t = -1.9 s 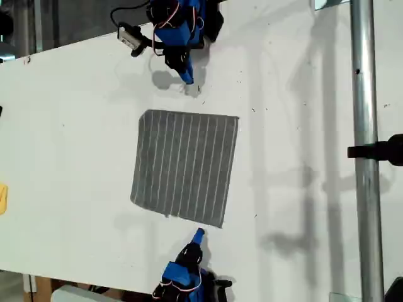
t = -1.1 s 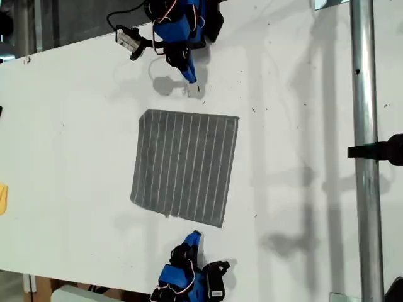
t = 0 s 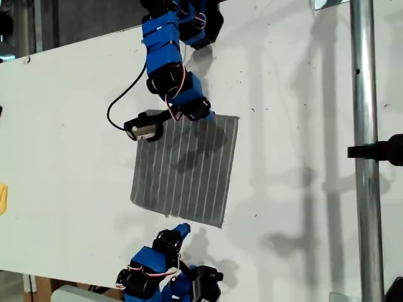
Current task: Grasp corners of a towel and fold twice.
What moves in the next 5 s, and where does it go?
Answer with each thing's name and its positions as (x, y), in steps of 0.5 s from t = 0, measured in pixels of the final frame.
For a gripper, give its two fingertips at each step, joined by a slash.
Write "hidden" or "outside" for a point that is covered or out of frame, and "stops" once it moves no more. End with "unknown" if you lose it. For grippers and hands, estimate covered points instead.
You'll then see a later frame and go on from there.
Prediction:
gray striped towel: (184, 165) (184, 165) (184, 165) (183, 165) (183, 165) (183, 165) (183, 165) (183, 166) (182, 167) (197, 172) (190, 167)
robot's left gripper: (186, 225)/(187, 224) (187, 225)/(188, 222) (188, 225)/(189, 222) (189, 226)/(190, 223) (186, 219)/(187, 216) (188, 218)/(203, 201) (205, 216)/(219, 200) (207, 220)/(217, 206) (207, 216)/(207, 215) (206, 225)/(206, 225) (186, 219)/(186, 218)
robot's right gripper: (208, 116)/(207, 114) (208, 114)/(192, 94) (218, 117)/(204, 102) (218, 122)/(216, 120) (219, 123)/(219, 123) (221, 123)/(220, 123) (221, 123)/(221, 123) (222, 123)/(221, 122) (220, 124)/(220, 123) (236, 136)/(236, 136) (197, 110)/(197, 110)

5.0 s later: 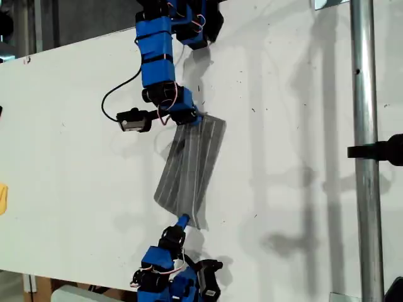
gray striped towel: (190, 167) (180, 161) (180, 161) (180, 162) (179, 163) (179, 163) (179, 163) (179, 163) (179, 163) (178, 166) (177, 162)
robot's left gripper: (186, 219)/(186, 218) (152, 197)/(152, 197) (148, 198)/(148, 198) (168, 202)/(168, 201) (169, 209)/(173, 201) (154, 228)/(157, 216) (183, 238)/(183, 238) (191, 237)/(191, 237) (195, 238)/(195, 238) stops
robot's right gripper: (197, 110)/(197, 110) (174, 109)/(174, 108) (176, 114)/(176, 114) (192, 117)/(192, 117) (195, 116)/(192, 105) (182, 91)/(179, 73) (195, 69)/(199, 57) (194, 90)/(198, 63) (196, 104)/(200, 78) (189, 120)/(192, 101) (184, 128)/(185, 126)

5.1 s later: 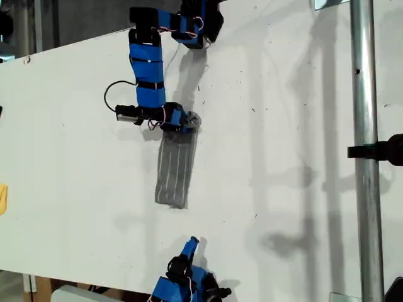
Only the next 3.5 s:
gray striped towel: (177, 159) (190, 116) (195, 127) (199, 142) (206, 158) stops
robot's left gripper: (197, 239)/(197, 239) (198, 239)/(198, 239) (198, 239)/(198, 239) (198, 239)/(198, 239) (198, 239)/(198, 239) (196, 233)/(196, 233) (200, 231)/(200, 230) (199, 230)/(200, 230)
robot's right gripper: (186, 121)/(186, 120) (187, 82)/(187, 81) (185, 109)/(185, 108) (192, 135)/(192, 134) (174, 144)/(173, 139) (174, 109)/(175, 109) (187, 82)/(188, 81) (188, 80)/(189, 79)

